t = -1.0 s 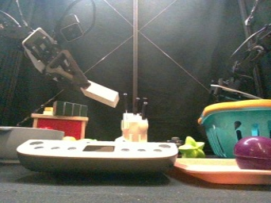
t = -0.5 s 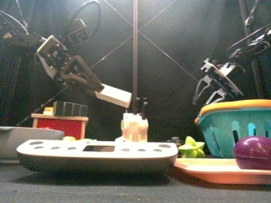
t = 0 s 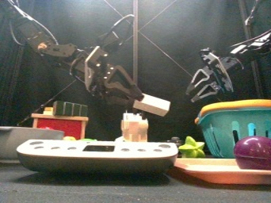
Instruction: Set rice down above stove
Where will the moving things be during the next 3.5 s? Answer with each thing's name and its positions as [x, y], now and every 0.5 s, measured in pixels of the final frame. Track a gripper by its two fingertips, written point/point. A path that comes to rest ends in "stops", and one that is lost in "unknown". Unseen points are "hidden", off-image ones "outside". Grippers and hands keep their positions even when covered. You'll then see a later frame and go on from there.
small white rice box: [152, 105] [154, 105] [157, 106] [160, 110] [160, 128] [161, 140] hidden hidden
robot's left gripper: [133, 102]/[135, 94] [151, 105]/[162, 93] [152, 94]/[165, 84] [145, 102]/[162, 96] [147, 120]/[166, 116] [146, 134]/[166, 130] [147, 140]/[170, 135] [147, 140]/[171, 135]
robot's right gripper: [188, 88]/[196, 100] [195, 84]/[202, 96] [199, 81]/[205, 94] stops

